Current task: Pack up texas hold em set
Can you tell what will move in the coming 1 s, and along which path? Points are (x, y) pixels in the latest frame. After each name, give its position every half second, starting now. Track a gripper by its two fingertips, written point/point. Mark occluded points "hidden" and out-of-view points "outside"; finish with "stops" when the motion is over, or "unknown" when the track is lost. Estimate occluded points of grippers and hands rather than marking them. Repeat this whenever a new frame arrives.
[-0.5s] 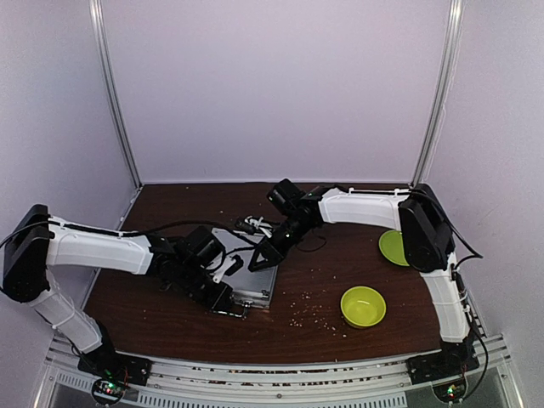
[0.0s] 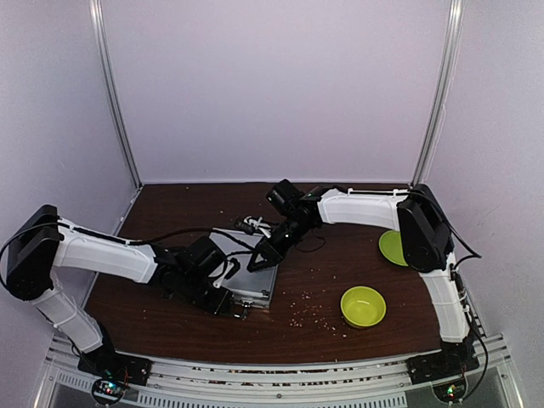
left gripper: (230, 309)/(235, 303) (218, 278)/(224, 273) (196, 240)/(203, 219)
right gripper: (247, 269)/(251, 271) (277, 254)/(280, 257) (378, 201)/(393, 222)

